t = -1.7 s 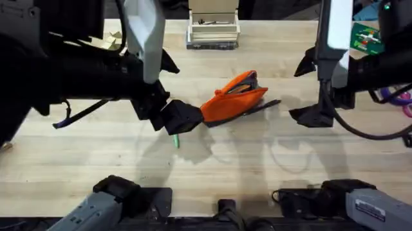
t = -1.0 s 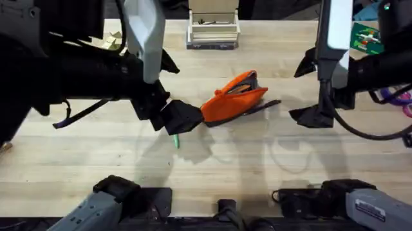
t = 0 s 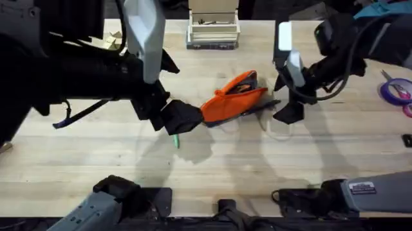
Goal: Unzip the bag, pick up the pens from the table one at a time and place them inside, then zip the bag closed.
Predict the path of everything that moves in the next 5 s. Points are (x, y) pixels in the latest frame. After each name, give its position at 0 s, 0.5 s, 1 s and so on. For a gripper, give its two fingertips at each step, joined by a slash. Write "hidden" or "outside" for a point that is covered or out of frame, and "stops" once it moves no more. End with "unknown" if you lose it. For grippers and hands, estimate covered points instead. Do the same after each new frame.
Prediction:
dark pen: (262, 108) (263, 108) (263, 108) (268, 105) (275, 100) (281, 95) (286, 90) (288, 80) (272, 82) (260, 78) (255, 80)
robot's right gripper: (272, 115)/(273, 90) (266, 122)/(263, 98) (267, 117)/(265, 103) (267, 110)/(267, 110) (274, 105)/(274, 105) (285, 95)/(285, 95) (291, 92)/(291, 91) (292, 83)/(292, 83) (283, 85)/(283, 85) (271, 80)/(271, 80) (266, 82)/(266, 82)

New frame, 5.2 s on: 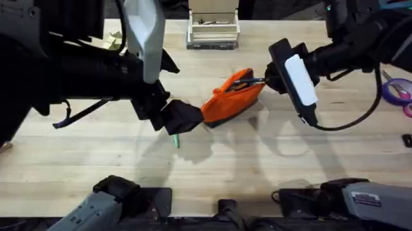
dark pen: (253, 81) (253, 83) (254, 83) (256, 81) (255, 80) (248, 82) (252, 81) (268, 76) stops
robot's right gripper: (265, 82)/(265, 82) (265, 86)/(265, 86) (266, 89)/(266, 89) (269, 87)/(269, 87) (264, 83)/(264, 83) (255, 84)/(255, 84) (251, 83)/(251, 83) (258, 73)/(257, 73) (273, 83)/(275, 49) (273, 83)/(276, 49) (270, 56)/(289, 27)

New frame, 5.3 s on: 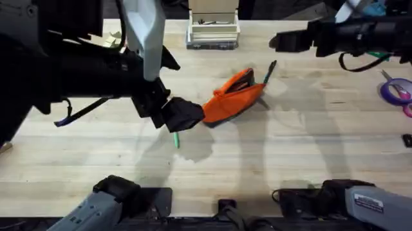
dark pen: (268, 76) (268, 76) (268, 76) (268, 76) (268, 76) (270, 76) (273, 76) (279, 63) (296, 47) (300, 46) (294, 53)
robot's right gripper: (271, 41)/(294, 37) (274, 38)/(297, 46) (278, 36)/(313, 38) (279, 39)/(312, 47) (266, 58)/(293, 66) (259, 69)/(283, 78) (275, 73)/(275, 73) (279, 63)/(279, 63) (301, 31)/(301, 31) (313, 47)/(313, 47) (293, 55)/(293, 55)

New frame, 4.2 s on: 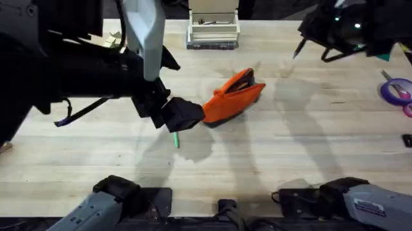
dark pen: (305, 42) (298, 49) (291, 56) (284, 63) (263, 73) (245, 81) (242, 85) (237, 88) (233, 92) (230, 95) hidden
robot's right gripper: (310, 32)/(310, 32) (301, 52)/(301, 53) (292, 55)/(292, 55) (283, 62)/(283, 62) (256, 69)/(256, 69) (248, 76)/(249, 76) (250, 80)/(250, 80) (248, 85)/(248, 85) (239, 89)/(239, 89) (235, 90)/(236, 92) (225, 80)/(244, 101)

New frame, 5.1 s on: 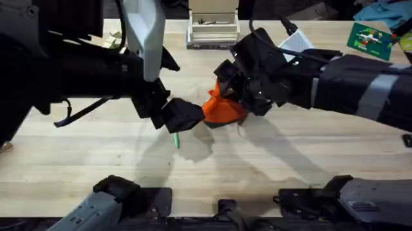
robot's left gripper: (181, 68)/(202, 103) (181, 68)/(202, 103) (156, 68)/(189, 89) (141, 81)/(178, 88) (135, 85)/(174, 86) (144, 100)/(179, 95) (156, 118)/(187, 114) (157, 126)/(186, 120) (156, 129)/(185, 124) (156, 133)/(185, 128) (166, 131)/(179, 129)
robot's right gripper: (224, 80)/(245, 101) (227, 69)/(256, 83) (243, 60)/(277, 65) (248, 61)/(283, 65) (249, 65)/(284, 67) (251, 66)/(287, 68) (252, 66)/(287, 68) (252, 66)/(287, 68) (252, 66)/(287, 68) (252, 68)/(287, 69) (252, 70)/(288, 71)

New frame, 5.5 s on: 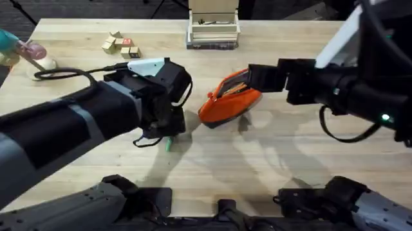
green pen: (173, 131) (182, 92) (217, 71) (252, 49) hidden hidden hidden (228, 96) stops
robot's left gripper: (172, 132)/(172, 132) (181, 94)/(181, 94) (204, 44)/(204, 44) (246, 58)/(246, 58) (241, 81)/(241, 81) (228, 93)/(228, 93) (213, 89)/(238, 103) (214, 79)/(241, 93) (192, 79)/(221, 96) (176, 74)/(206, 96) (167, 83)/(190, 112)
robot's right gripper: (254, 71)/(290, 72) (267, 72)/(304, 72) (272, 82)/(307, 79) (275, 85)/(309, 82) stops

